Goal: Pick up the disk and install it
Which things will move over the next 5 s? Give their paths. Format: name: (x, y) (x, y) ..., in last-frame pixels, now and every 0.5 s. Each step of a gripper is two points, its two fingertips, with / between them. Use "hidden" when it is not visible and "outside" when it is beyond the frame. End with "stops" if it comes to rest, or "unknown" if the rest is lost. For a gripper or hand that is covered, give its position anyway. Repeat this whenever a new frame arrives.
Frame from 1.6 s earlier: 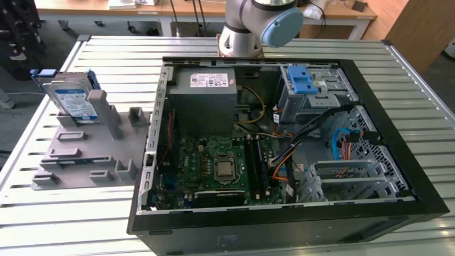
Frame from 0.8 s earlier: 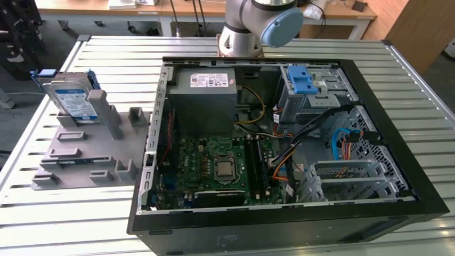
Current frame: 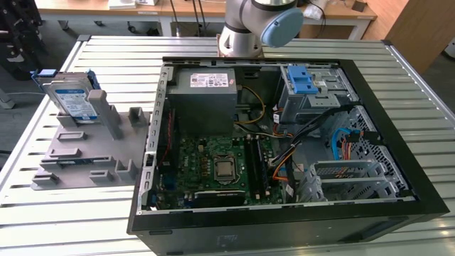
gripper: (42, 56)/(31, 71) (42, 56)/(30, 71) (43, 55)/(31, 72) (45, 56)/(33, 73) (45, 57)/(34, 74) (45, 57)/(34, 74) (45, 57)/(34, 74) (45, 57)/(34, 74) (44, 59)/(35, 76) (48, 59)/(39, 76) (49, 61)/(40, 78)

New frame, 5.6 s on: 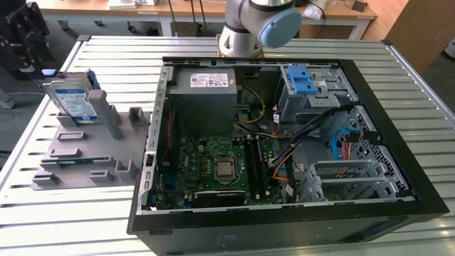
gripper: (49, 63)/(40, 79) (50, 64)/(40, 80) (50, 64)/(40, 80) (50, 64)/(40, 80) (51, 66)/(41, 82) (52, 68)/(43, 85) (54, 69)/(45, 86) (55, 71)/(46, 87) (55, 72)/(46, 88) (55, 74)/(46, 90) (56, 77)/(48, 90)

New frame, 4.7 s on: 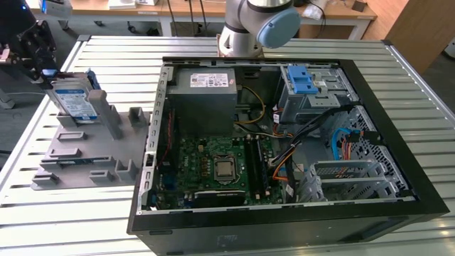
gripper: (56, 74)/(47, 90) (56, 77)/(48, 91) (57, 78)/(49, 91) (58, 80)/(50, 94) stops

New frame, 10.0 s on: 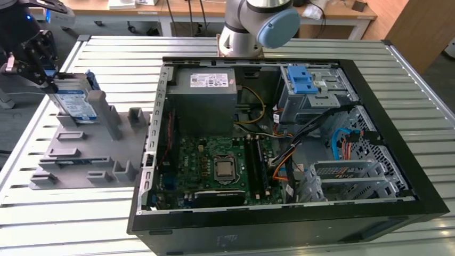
hard disk in blue caddy: (72, 97) (72, 97) (72, 97) (73, 97) (73, 97) (73, 96) (73, 96) (72, 96) (71, 94) (70, 92) (69, 89)
gripper: (57, 85)/(52, 93) (57, 85)/(52, 93) (57, 85)/(52, 93) (57, 85)/(52, 93) (57, 85)/(52, 93) (58, 83)/(52, 94) (57, 84)/(52, 94) (57, 84)/(52, 93) (55, 81)/(50, 90) (53, 79)/(48, 87) (51, 76)/(46, 84)

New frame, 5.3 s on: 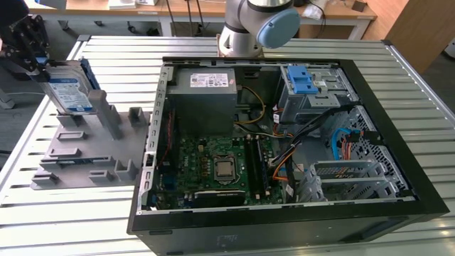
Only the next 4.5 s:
gripper: (50, 74)/(44, 82) (48, 71)/(43, 80) (48, 71)/(42, 79) (47, 70)/(42, 79) (47, 70)/(42, 78) (47, 69)/(41, 78) (46, 68)/(41, 77) (45, 67)/(40, 76) stops

